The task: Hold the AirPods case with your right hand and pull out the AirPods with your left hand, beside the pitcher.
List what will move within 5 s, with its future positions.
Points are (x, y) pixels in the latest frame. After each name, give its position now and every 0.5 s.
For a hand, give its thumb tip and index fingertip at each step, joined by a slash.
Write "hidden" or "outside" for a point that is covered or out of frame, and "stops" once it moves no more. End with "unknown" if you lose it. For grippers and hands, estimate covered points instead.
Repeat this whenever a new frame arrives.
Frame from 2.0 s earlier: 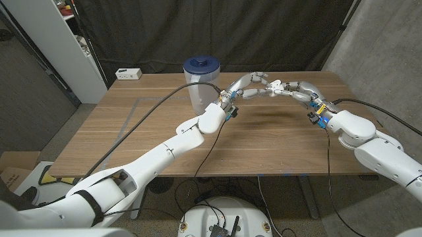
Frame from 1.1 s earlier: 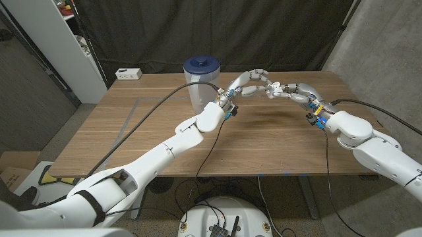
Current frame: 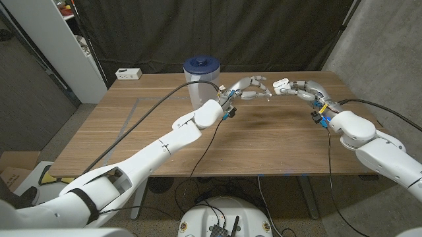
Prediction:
white AirPod earbud: (268, 97) (266, 106) (261, 117) (254, 124) (249, 127) stops
left robot hand: (268, 95)/(271, 94) (266, 104)/(269, 104) (261, 113)/(264, 114) (254, 121)/(257, 123) (250, 123)/(253, 126) (249, 124)/(251, 126) (247, 123)/(251, 126) (247, 123)/(251, 128) (254, 117)/(257, 118) (262, 110)/(263, 108) (269, 103)/(270, 97)

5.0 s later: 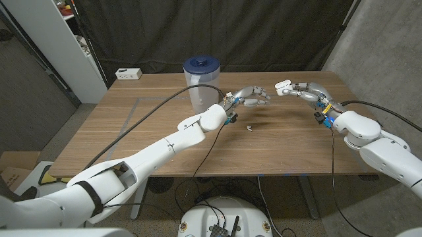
white AirPods case: (284, 88) (284, 88) (282, 89) (277, 91) (274, 92) (271, 93) stops
left robot hand: (269, 103)/(270, 97) (270, 96)/(271, 93) (270, 92)/(271, 90) stops
right robot hand: (284, 92)/(290, 86) (283, 92)/(289, 86) (281, 93)/(288, 87) (276, 95)/(283, 88) (273, 96)/(280, 88) (270, 97)/(277, 89) stops

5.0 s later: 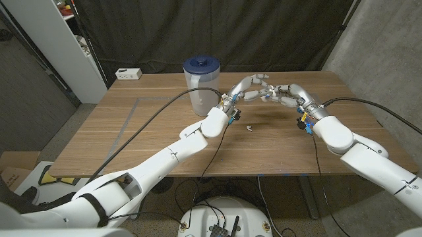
white AirPods case: (268, 94) (268, 96) (270, 96) (275, 93) (280, 91) (285, 88) (289, 87) (292, 86) (291, 86) (290, 89) (287, 90)
white AirPod earbud: (271, 90) (273, 89) (272, 89) (271, 93) (270, 97) (270, 102) (271, 110) (269, 117) (264, 122) (259, 126) (255, 128)
left robot hand: (270, 92)/(271, 88) (271, 88)/(274, 86) (270, 88)/(272, 85) (269, 91)/(271, 89) (268, 95)/(271, 94) (268, 99)/(271, 99) (269, 106)/(271, 107) (267, 112)/(270, 115) (263, 118)/(265, 120) (258, 122)/(260, 124) (254, 124)/(257, 126)
right robot hand: (268, 98)/(275, 89) (270, 101)/(276, 92) (271, 100)/(276, 92) (275, 98)/(281, 89) (280, 95)/(285, 87) (284, 93)/(290, 85) (288, 91)/(294, 83) (290, 90)/(297, 83) (290, 91)/(297, 84) (288, 93)/(295, 86) (286, 94)/(293, 87)

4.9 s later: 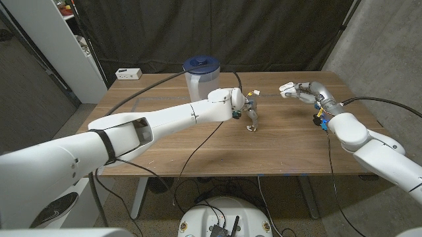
left robot hand: (255, 124)/(257, 126) (253, 124)/(255, 126) (253, 123)/(256, 126) (253, 122)/(256, 126) (253, 121)/(256, 125) (259, 118)/(261, 116) (265, 115)/(266, 106) (269, 110)/(270, 100) (272, 105)/(272, 95) (275, 99)/(274, 91) (274, 99)/(273, 89)
right robot hand: (286, 94)/(293, 87) (285, 95)/(292, 88) (285, 96)/(291, 88) (285, 96)/(291, 88) (284, 96)/(291, 89) (283, 96)/(290, 88) (283, 96)/(289, 88) (281, 96)/(288, 88) stops

